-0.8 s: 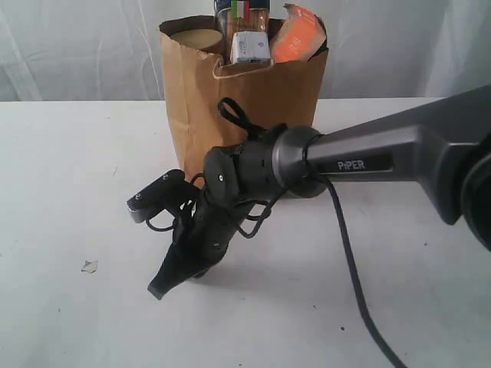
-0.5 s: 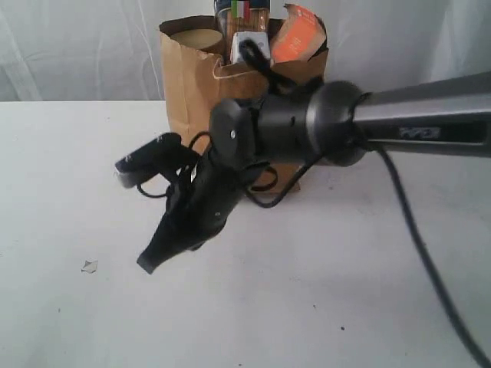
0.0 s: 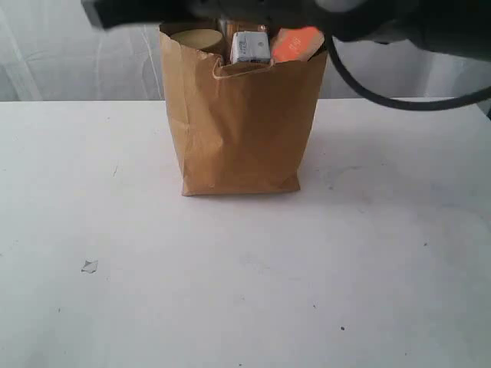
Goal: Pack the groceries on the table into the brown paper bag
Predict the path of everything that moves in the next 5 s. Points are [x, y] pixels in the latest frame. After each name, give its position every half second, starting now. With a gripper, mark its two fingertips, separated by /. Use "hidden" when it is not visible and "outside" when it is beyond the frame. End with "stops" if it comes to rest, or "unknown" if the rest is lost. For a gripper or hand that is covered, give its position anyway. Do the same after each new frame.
robot's right gripper: outside outside outside [291, 137]/[291, 137] outside outside outside outside outside stops

